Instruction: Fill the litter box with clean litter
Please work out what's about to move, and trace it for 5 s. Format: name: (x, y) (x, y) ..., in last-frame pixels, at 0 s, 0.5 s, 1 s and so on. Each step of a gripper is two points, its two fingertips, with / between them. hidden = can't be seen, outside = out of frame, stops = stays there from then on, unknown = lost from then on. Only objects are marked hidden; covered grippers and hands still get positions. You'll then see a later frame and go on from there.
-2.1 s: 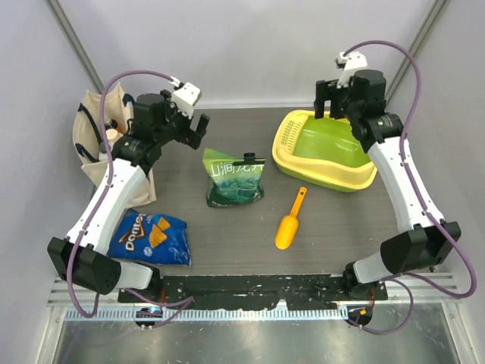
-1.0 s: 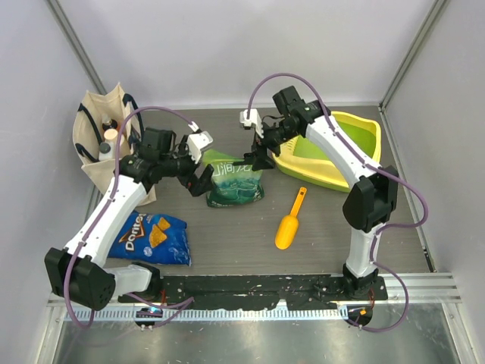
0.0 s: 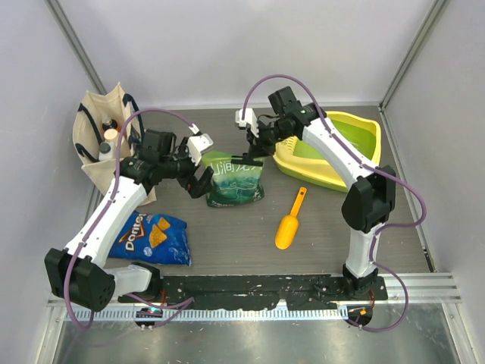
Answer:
green litter bag: (234, 179) (234, 178) (234, 178) (234, 177) (234, 177) (234, 177) (234, 176) (234, 173) (230, 175) (223, 180) (222, 181)
black bag clip: (247, 159) (275, 186) (304, 212) (329, 237) (328, 240) stops
robot's left gripper: (199, 168)/(213, 188) (201, 167)/(215, 186) (204, 166)/(218, 184) (204, 166)/(218, 183) (203, 158)/(218, 177) (196, 145)/(216, 160) (197, 145)/(214, 140) (217, 148)/(217, 148) (214, 142)/(214, 142) (210, 160)/(210, 160) (207, 160)/(207, 160)
robot's right gripper: (248, 156)/(248, 155) (281, 150)/(281, 148) (327, 216)/(328, 214) (328, 233)/(328, 232) (327, 238)/(328, 231) (305, 186)/(312, 172) (275, 156)/(287, 148) (275, 154)/(287, 148) (274, 133)/(289, 129) (253, 149)/(266, 143) (242, 136)/(250, 129)

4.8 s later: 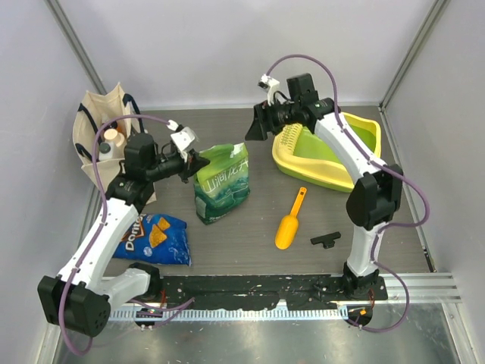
green litter bag: (222, 181) (221, 180) (221, 180) (221, 180) (223, 177) (227, 173) stops
robot's left gripper: (210, 160)/(210, 160) (205, 157)/(206, 158) (205, 157)/(206, 158) (205, 156)/(206, 158) (207, 155)/(207, 155) (211, 138)/(211, 138) (210, 141)/(218, 153) (216, 125)/(224, 142) (224, 143)/(224, 143) stops
robot's right gripper: (246, 139)/(256, 132) (239, 150)/(244, 143) (235, 150)/(237, 146) (235, 149)/(235, 149) (243, 141)/(243, 141) (253, 133)/(253, 133) (257, 137)/(257, 137) (257, 137)/(257, 137) (250, 132)/(253, 130) (243, 137)/(249, 131) (245, 141)/(250, 135)

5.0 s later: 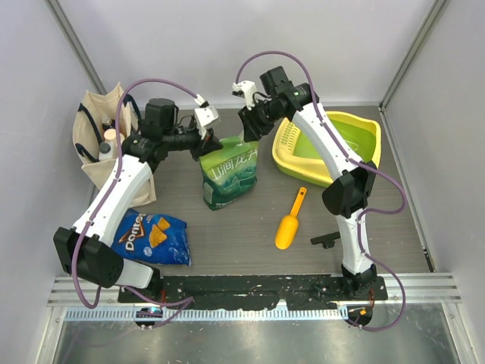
orange plastic scoop: (290, 221) (290, 221) (290, 221) (290, 221) (290, 221) (290, 221) (290, 221) (289, 221) (286, 221) (268, 179) (262, 161)
robot's left gripper: (223, 145)/(223, 145) (222, 144)/(222, 144) (216, 136)/(216, 136) (216, 140)/(216, 140) (218, 139)/(218, 139) (216, 130)/(220, 137) (206, 119)/(219, 140) (196, 117)/(211, 140) (197, 113)/(212, 137) (223, 141)/(229, 168) (227, 143)/(227, 166)
robot's right gripper: (245, 141)/(250, 135) (247, 135)/(247, 135) (255, 128)/(255, 128) (260, 136)/(260, 136) (259, 136)/(271, 130) (289, 185)/(288, 169) (309, 218)/(295, 201) (304, 214)/(291, 203) (301, 213)/(298, 209) (284, 184)/(283, 179) (277, 173)/(277, 168)

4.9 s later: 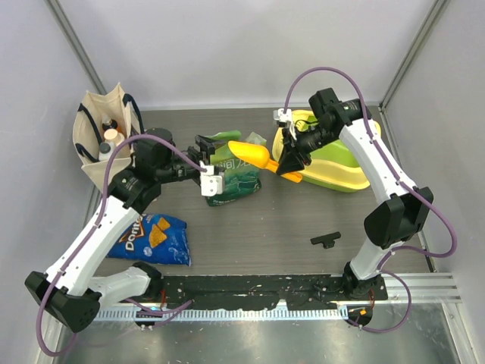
orange plastic scoop: (262, 160) (261, 164) (261, 165) (262, 155) (264, 138) (266, 121) (267, 110) (267, 106) (266, 105) (266, 105) (270, 105)
robot's left gripper: (226, 144)/(226, 167) (237, 143)/(235, 158) (240, 146)/(239, 153) (233, 136)/(235, 144) (241, 132)/(242, 134) (247, 127)/(247, 128) (248, 122)/(249, 122) (249, 121)/(249, 122) (249, 120)/(249, 121) (249, 119)/(250, 121) (244, 116)/(248, 120)
robot's right gripper: (277, 172)/(277, 168) (273, 175)/(273, 171) (273, 175)/(273, 171) (292, 108)/(304, 99) (293, 77)/(301, 72) (288, 93)/(294, 90) (285, 101)/(292, 97) (277, 107)/(283, 103) (279, 100)/(284, 96) (278, 98)/(281, 96) (277, 102)/(279, 101)

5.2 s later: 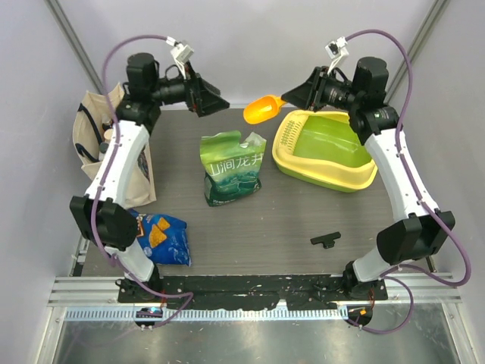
orange plastic scoop: (274, 105) (285, 99) (266, 111) (267, 119) (265, 131) (263, 137) (261, 139) (257, 145) (252, 154) (249, 155) (248, 153)
robot's left gripper: (222, 93)/(231, 104) (215, 125)/(223, 146) (218, 150)/(219, 154) (220, 152)/(220, 152) (221, 152)/(221, 152) (223, 154)/(223, 154) (229, 153)/(229, 153) (230, 151)/(230, 152) (230, 150)/(230, 150) (230, 151)/(230, 151) (227, 153)/(227, 153)
robot's right gripper: (284, 97)/(288, 96) (289, 91)/(294, 90) (267, 103)/(272, 101) (267, 113)/(271, 109) (263, 128)/(266, 122) (263, 133)/(266, 127) (260, 128)/(266, 125) (253, 138)/(259, 135) (248, 150)/(253, 147) (247, 151)/(251, 150) (244, 154)/(247, 156)

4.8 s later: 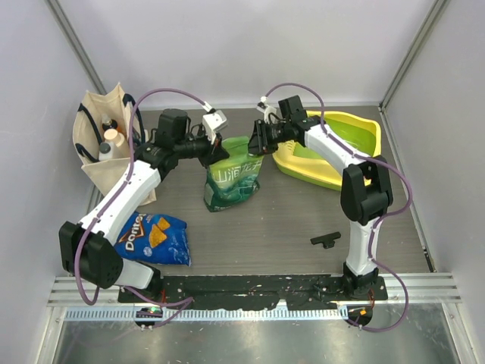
orange plastic scoop: (246, 155) (254, 146) (258, 144) (269, 135) (272, 134) (277, 131) (289, 124) (342, 114) (358, 128) (345, 125) (295, 112)
beige litter granules: hidden hidden hidden (253, 142) (256, 141) (260, 137) (272, 128) (325, 113) (338, 135) (335, 150) (323, 152)
robot's right gripper: (243, 156)/(247, 157) (258, 140)/(260, 144) (264, 138)/(266, 142) (274, 126)/(275, 131) (281, 124)/(281, 129) (286, 123)/(286, 128) (302, 117)/(301, 122) (359, 106)/(357, 110) (369, 124)/(372, 129) (354, 117)/(361, 116) (312, 76)/(317, 74)

